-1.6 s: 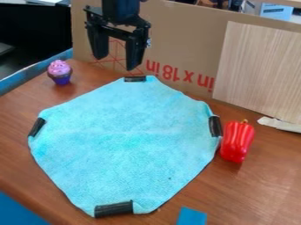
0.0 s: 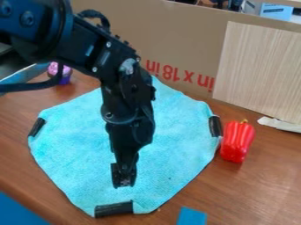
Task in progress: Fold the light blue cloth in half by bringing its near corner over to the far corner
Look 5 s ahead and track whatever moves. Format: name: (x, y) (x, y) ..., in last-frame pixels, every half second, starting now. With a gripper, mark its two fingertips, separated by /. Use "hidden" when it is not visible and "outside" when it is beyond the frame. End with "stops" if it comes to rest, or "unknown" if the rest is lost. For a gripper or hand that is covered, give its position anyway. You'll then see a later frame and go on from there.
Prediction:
light blue cloth: (124, 142) (124, 142) (124, 140) (124, 134) (124, 128) (122, 125) (119, 123) (119, 115) (123, 110) (127, 104) (128, 100)
black robot gripper: (124, 187)/(125, 173) (112, 211)/(115, 195) (103, 214)/(107, 199) (99, 189)/(101, 177) (96, 163)/(96, 156) (97, 136)/(96, 131) (103, 108)/(101, 103) (106, 92)/(105, 89) (112, 90)/(110, 86) (119, 86)/(116, 83) (121, 77)/(118, 74)

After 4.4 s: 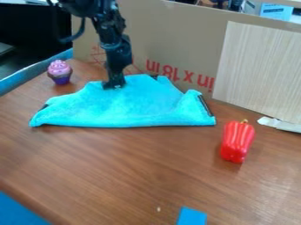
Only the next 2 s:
light blue cloth: (127, 105) (128, 101) (129, 96) (128, 100) (127, 101)
black robot gripper: (119, 88)/(115, 85) (121, 79)/(117, 76) (123, 70)/(119, 67) (124, 74)/(120, 67) (124, 77)/(121, 67)

